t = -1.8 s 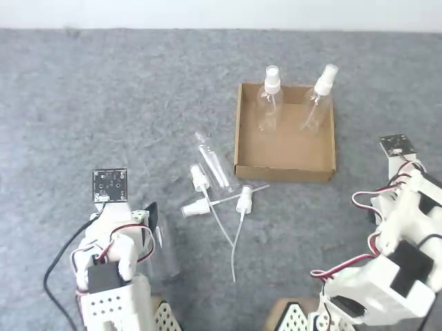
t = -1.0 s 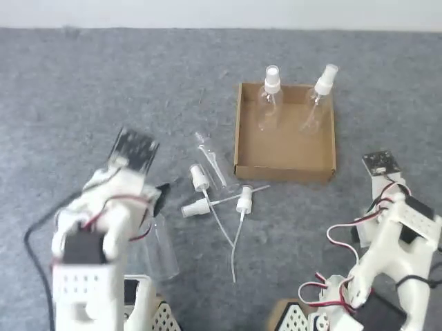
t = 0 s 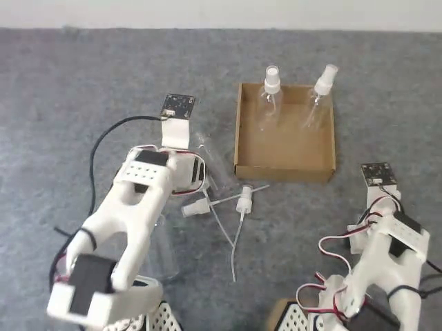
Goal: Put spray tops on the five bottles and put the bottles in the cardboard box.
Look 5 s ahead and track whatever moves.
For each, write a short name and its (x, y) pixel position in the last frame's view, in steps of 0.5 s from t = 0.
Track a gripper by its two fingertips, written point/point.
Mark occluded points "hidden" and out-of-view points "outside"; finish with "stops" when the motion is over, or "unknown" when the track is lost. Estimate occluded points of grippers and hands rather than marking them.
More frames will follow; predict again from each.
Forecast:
clear plastic bottle: (162, 248) (162, 248) (162, 248) (162, 248) (160, 248) (158, 248) (157, 248) (157, 248) (147, 248) stops
white spray top with tube: (208, 197) (202, 202) (202, 205) (202, 205) (197, 203) (191, 201) (186, 199) (183, 201) (166, 189) (156, 164) (152, 190)
white spray top with tube: (215, 203) (210, 205) (210, 208) (210, 208) (203, 212) (196, 216) (190, 219) (190, 219) (172, 228) (168, 230) (168, 230)
left gripper: (173, 175)/(201, 180) (176, 179)/(205, 183) (178, 181)/(211, 183) (182, 174)/(198, 177) (177, 164)/(196, 167) (171, 154)/(194, 157) (167, 150)/(193, 153) (173, 169)/(194, 172) (169, 157)/(184, 160) (155, 124)/(172, 127) (154, 148)/(171, 149)
right gripper: (360, 234)/(387, 228) (360, 234)/(387, 228) (360, 234)/(387, 228) (360, 234)/(387, 228) (360, 234)/(387, 228) (360, 234)/(387, 228) (360, 234)/(387, 228) (360, 234)/(387, 228) (360, 234)/(387, 228) (360, 234)/(387, 228) (371, 229)/(399, 224)

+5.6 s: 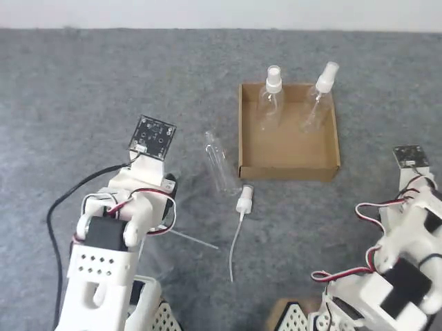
clear plastic bottle: hidden hidden hidden (395, 162) (243, 175) (204, 197) (203, 199) (203, 201) (202, 203) (202, 203) (205, 198)
white spray top with tube: (146, 222) (146, 222) (146, 209) (146, 192) (120, 160) (119, 141) (122, 143) (126, 145) (130, 147) (126, 141) (151, 149)
left gripper: (153, 176)/(171, 176) (153, 176)/(171, 176) (151, 163)/(169, 163) (148, 147)/(166, 146) (103, 103)/(126, 104) (77, 95)/(102, 91) (81, 99)/(104, 94) (84, 103)/(106, 97) (88, 107)/(108, 101) (82, 100)/(102, 94) (114, 111)/(135, 106)
right gripper: (385, 224)/(413, 218) (389, 220)/(414, 212) (386, 197)/(413, 188) (382, 169)/(412, 159) (229, 186)/(254, 165) (189, 207)/(212, 183) (188, 209)/(211, 183) (188, 211)/(210, 183) (188, 213)/(209, 183) (188, 213)/(209, 183) (187, 208)/(212, 179)

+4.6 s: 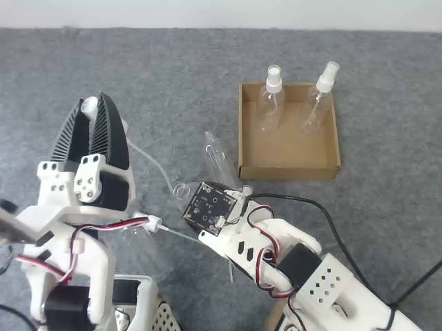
clear plastic bottle: (202, 203) (205, 197) (211, 191) (219, 185) (226, 179) (225, 179) (225, 179) (225, 179) (225, 179) (229, 174) (225, 148)
white spray top with tube: (126, 140) (158, 151) (183, 158) (199, 160) (212, 163) (211, 165) (211, 165) (212, 165) (213, 165) (219, 158) (215, 127)
left gripper: (81, 99)/(101, 92) (123, 114)/(143, 109) (156, 124)/(177, 122) (175, 128)/(199, 129) (186, 125)/(212, 130) (171, 105)/(198, 110) (191, 108)/(214, 114) (177, 106)/(201, 112) (162, 122)/(186, 126) (161, 130)/(185, 135) (164, 156)/(198, 167)
right gripper: (188, 213)/(209, 183) (187, 206)/(213, 178) (190, 199)/(217, 172) (196, 192)/(224, 164) (201, 185)/(229, 158) (200, 182)/(228, 159) (200, 184)/(228, 160) (199, 183)/(228, 159) (201, 182)/(229, 159) (205, 174)/(236, 152) (201, 148)/(235, 127)

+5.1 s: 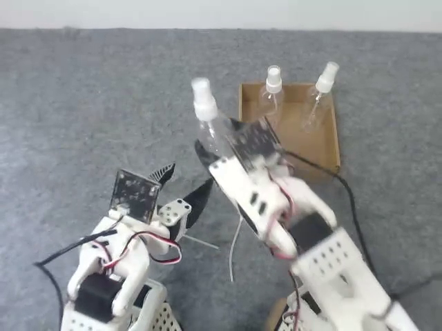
clear plastic bottle: (220, 139) (191, 140) (214, 161) (262, 131) (279, 121) (274, 126) (272, 131) (272, 134) (272, 136) (271, 136) hidden
white spray top with tube: (209, 117) (177, 115) (207, 141) (262, 110) (281, 101) (275, 106) (272, 111) (272, 113) (273, 114) (271, 116) hidden
left gripper: (175, 163)/(213, 178) (180, 162)/(220, 188) (186, 161)/(224, 191) (175, 163)/(213, 177) (167, 161)/(196, 167) (162, 156)/(175, 158) (160, 154)/(166, 154) stops
right gripper: (197, 140)/(229, 119) (171, 146)/(203, 125) (189, 162)/(224, 143) (241, 125)/(277, 116) (260, 113)/(295, 108) (255, 117)/(289, 112) (252, 123)/(286, 117) (251, 126)/(285, 120) (252, 126)/(286, 121) stops

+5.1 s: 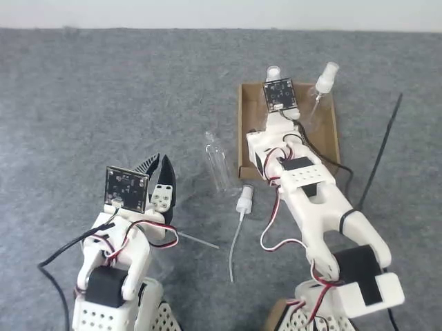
clear plastic bottle: (221, 164) (221, 164) (221, 164) hidden hidden hidden hidden (251, 193) (338, 205) hidden hidden
left gripper: (160, 154)/(166, 154) (160, 154)/(166, 154) (160, 154)/(166, 156) (99, 133)/(106, 129) (77, 125)/(84, 122) (78, 126)/(85, 123) (81, 129)/(88, 126) (111, 144)/(121, 144) (199, 182)/(216, 190) (223, 191)/(244, 203) (228, 192)/(246, 200)
right gripper: (250, 130)/(287, 124) (251, 123)/(290, 118) (255, 123)/(295, 117) (196, 183)/(224, 164) (196, 175)/(227, 156) (202, 175)/(229, 159) (209, 179)/(233, 164) (239, 200)/(264, 182) (332, 217)/(359, 201) (364, 235)/(391, 228) (372, 239)/(399, 233)

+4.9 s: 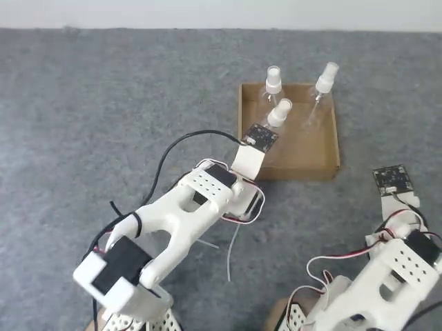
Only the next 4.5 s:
white spray top with tube: (168, 230) (168, 230) (168, 230) (168, 230) (167, 230) (161, 236) (166, 234) stops
white spray top with tube: (240, 221) (210, 211) (187, 185) (183, 181) (175, 183) (168, 165) (162, 188) (164, 192) stops
left gripper: (233, 194)/(251, 203) (210, 181)/(226, 188) (182, 156)/(197, 160) (173, 150)/(194, 153) (174, 153)/(191, 156) (165, 131)/(181, 134) (157, 151)/(174, 154) (160, 158)/(176, 161) stops
right gripper: (372, 239)/(399, 233) (372, 239)/(399, 233) (372, 239)/(399, 233) (372, 239)/(399, 233) (372, 239)/(399, 233) (378, 234)/(406, 229) (391, 212)/(420, 211) (385, 205)/(414, 204) (369, 214)/(396, 205) (367, 214)/(394, 205)

